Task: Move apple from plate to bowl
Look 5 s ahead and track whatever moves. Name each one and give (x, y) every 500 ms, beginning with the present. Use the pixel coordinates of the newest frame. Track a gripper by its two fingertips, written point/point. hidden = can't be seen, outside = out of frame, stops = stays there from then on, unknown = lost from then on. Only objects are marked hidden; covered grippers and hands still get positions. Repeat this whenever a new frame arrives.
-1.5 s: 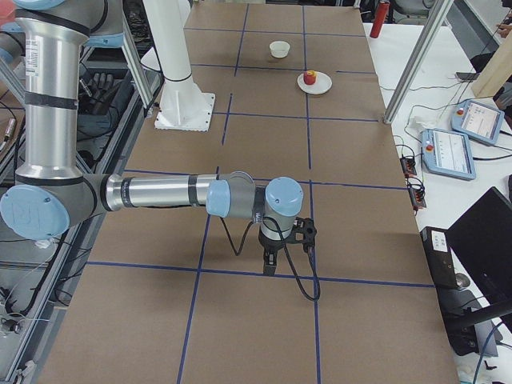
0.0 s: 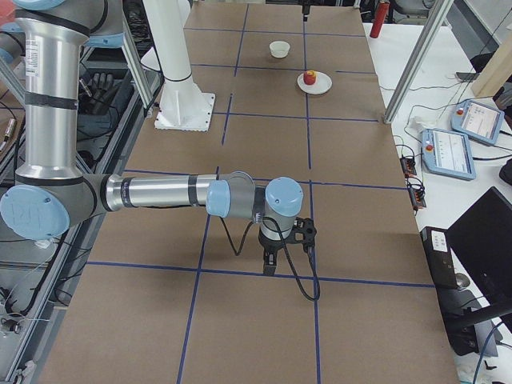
red apple: (310, 78) (310, 78) (310, 78) (310, 78) (310, 78) (307, 70) (304, 58) (300, 47) (293, 46) (286, 45) (279, 44)
right gripper: (306, 22)/(305, 16) (309, 43)/(308, 37) (313, 64)/(312, 57) (314, 76)/(313, 69) (313, 80)/(312, 74) (310, 74)/(309, 68) (306, 61)/(305, 56) (301, 50)/(301, 45) (294, 49)/(294, 44) (287, 48)/(286, 43) (280, 47)/(280, 42)

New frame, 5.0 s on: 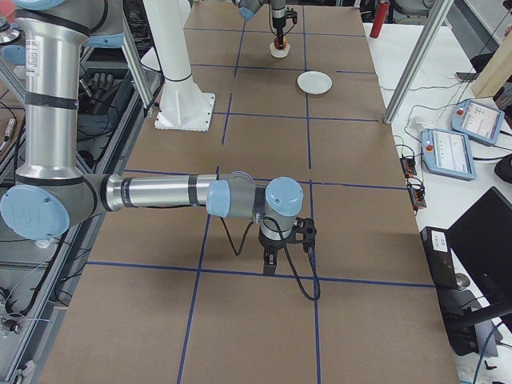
right gripper: (280, 47)/(280, 42) (280, 48)/(279, 42) (279, 48)/(279, 42) (281, 45)/(280, 39) (288, 31)/(287, 25) (294, 17)/(294, 11) outside outside outside outside outside

